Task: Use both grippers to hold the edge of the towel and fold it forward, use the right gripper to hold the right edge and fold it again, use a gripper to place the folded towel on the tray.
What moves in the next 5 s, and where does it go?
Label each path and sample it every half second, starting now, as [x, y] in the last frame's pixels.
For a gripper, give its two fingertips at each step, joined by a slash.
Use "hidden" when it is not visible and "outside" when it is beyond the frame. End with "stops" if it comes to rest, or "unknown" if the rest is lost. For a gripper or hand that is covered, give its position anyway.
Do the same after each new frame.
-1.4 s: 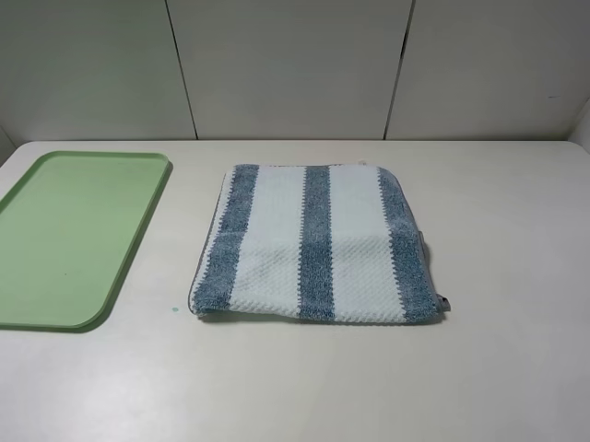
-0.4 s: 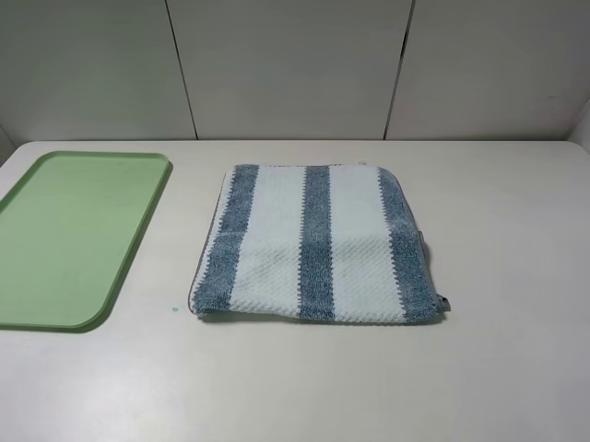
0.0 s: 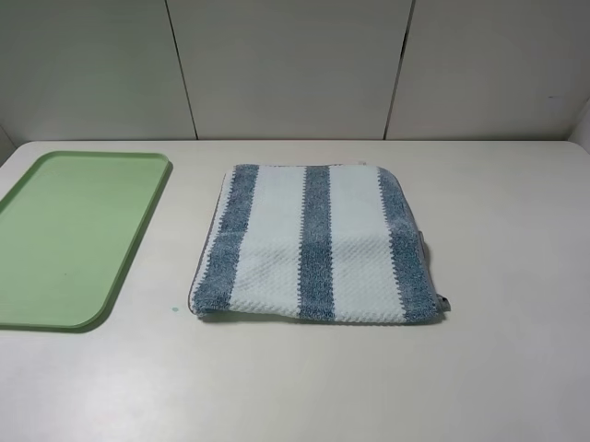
left gripper: outside outside outside outside outside [48, 342]/[22, 252] [77, 334]/[59, 243] [123, 323]/[117, 229] [156, 317]/[161, 225] [164, 320]/[180, 231] [179, 328]/[199, 240]
right gripper: outside outside outside outside outside [475, 354]/[497, 255] [462, 346]/[480, 250] [442, 335]/[452, 241] [425, 333]/[428, 242] [414, 341]/[412, 250] [411, 341]/[409, 251]

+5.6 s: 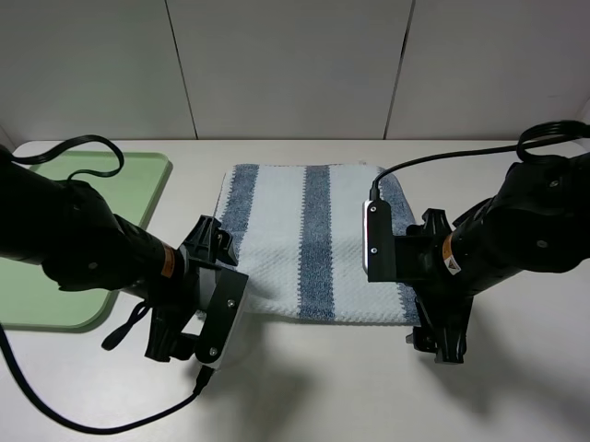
left gripper: [207, 343]/[237, 261] [228, 335]/[256, 254] [231, 333]/[259, 253] [225, 327]/[246, 254] [218, 320]/[234, 256] [214, 308]/[223, 271] [212, 296]/[214, 288] stops
right gripper: [407, 339]/[406, 250] [405, 338]/[406, 250] [404, 338]/[406, 250] [400, 335]/[404, 248] [396, 333]/[402, 245] [395, 333]/[401, 245] [395, 335]/[401, 248] [397, 344]/[403, 256] [404, 328]/[414, 246] [401, 333]/[412, 254] [403, 324]/[409, 273]

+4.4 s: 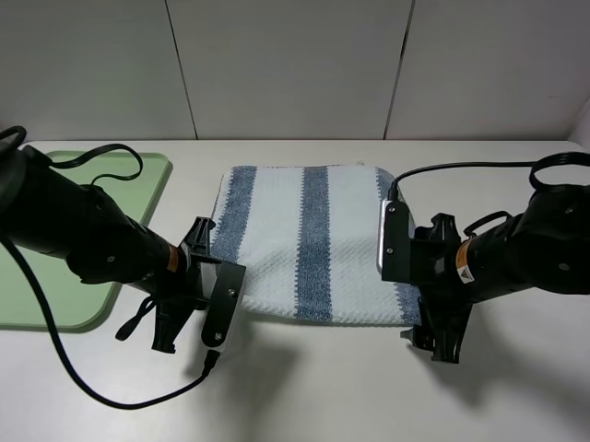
blue and white striped towel: [313, 247] [313, 247] [313, 247] [314, 247] [314, 247] [310, 245] [309, 237] [313, 232] [321, 239] [333, 248] [340, 250]
left gripper: [212, 296]/[214, 288] [212, 296]/[214, 288] [212, 296]/[214, 288] [212, 296]/[214, 288] [212, 296]/[214, 288] [202, 296]/[204, 288] [195, 283]/[197, 275] [190, 270]/[191, 262] [187, 261]/[188, 253] [189, 257]/[190, 249] [197, 245]/[198, 237]
right gripper: [401, 334]/[412, 252] [403, 325]/[409, 271] [405, 316]/[406, 289] [406, 309]/[405, 299] [407, 307]/[405, 299] [409, 302]/[407, 295] [417, 286]/[416, 278] [430, 275]/[430, 267] [448, 266]/[449, 257] [466, 268]/[468, 259] [476, 257]/[478, 247]

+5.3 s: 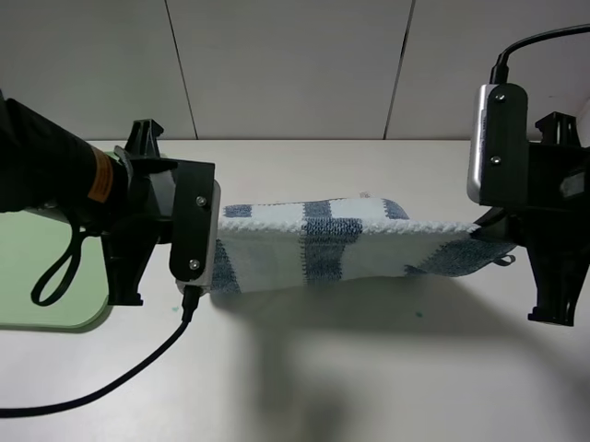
blue and white striped towel: [337, 246] [329, 245] [321, 243] [313, 242] [309, 241] [306, 239] [306, 236] [287, 235] [275, 235] stops
left gripper: [197, 229]/[197, 221] [199, 221]/[199, 213] [202, 214]/[202, 206] [204, 206]/[204, 198] [206, 202]/[207, 195] [207, 199]/[209, 192] [207, 195]/[208, 188] [193, 196]/[194, 189] [184, 197]/[185, 190] [186, 205]/[189, 185] [194, 217]/[199, 172]
right gripper: [471, 233]/[474, 224] [457, 226]/[460, 217] [443, 220]/[445, 210] [428, 213]/[431, 204] [418, 209]/[420, 200] [410, 205]/[412, 197] [407, 202]/[409, 195] [414, 218]/[419, 181] [421, 231]/[427, 172] [423, 233]/[429, 173] [425, 234]/[430, 173]

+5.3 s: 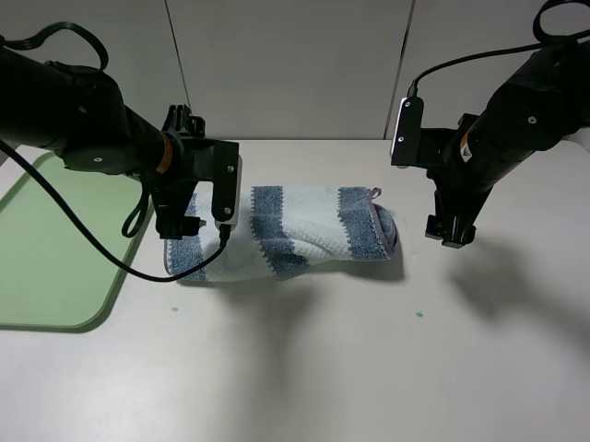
left gripper: [206, 223]/[211, 159] [207, 222]/[210, 158] [209, 212]/[198, 144] [193, 196]/[165, 131] [161, 176]/[113, 117] [123, 165]/[60, 113] [120, 184]/[59, 134] stops
right gripper: [426, 234]/[430, 173] [428, 230]/[435, 168] [431, 222]/[443, 157] [432, 218]/[446, 153] [431, 218]/[445, 152] [427, 215]/[442, 150] [420, 214]/[442, 156] [397, 205]/[441, 179] [364, 196]/[431, 199] [351, 208]/[412, 218] [342, 228]/[399, 238]

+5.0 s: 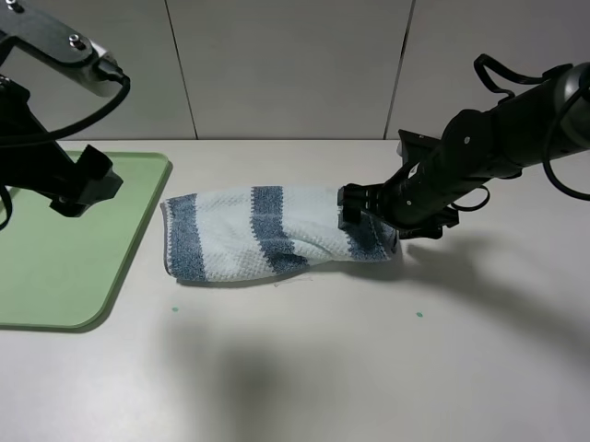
blue and white striped towel: [276, 232] [277, 233] [277, 233] [281, 235] [282, 236] [302, 239] [335, 241] [368, 239] [392, 236] [402, 235] [392, 237]
right gripper: [342, 227]/[399, 237] [342, 239]/[393, 253] [341, 239]/[392, 255] [357, 245]/[371, 248] [360, 246]/[368, 247] [383, 243]/[391, 244] [419, 232]/[426, 233] [450, 224]/[458, 225] [475, 218]/[482, 219] [476, 216]/[483, 217] [449, 219]/[456, 220]

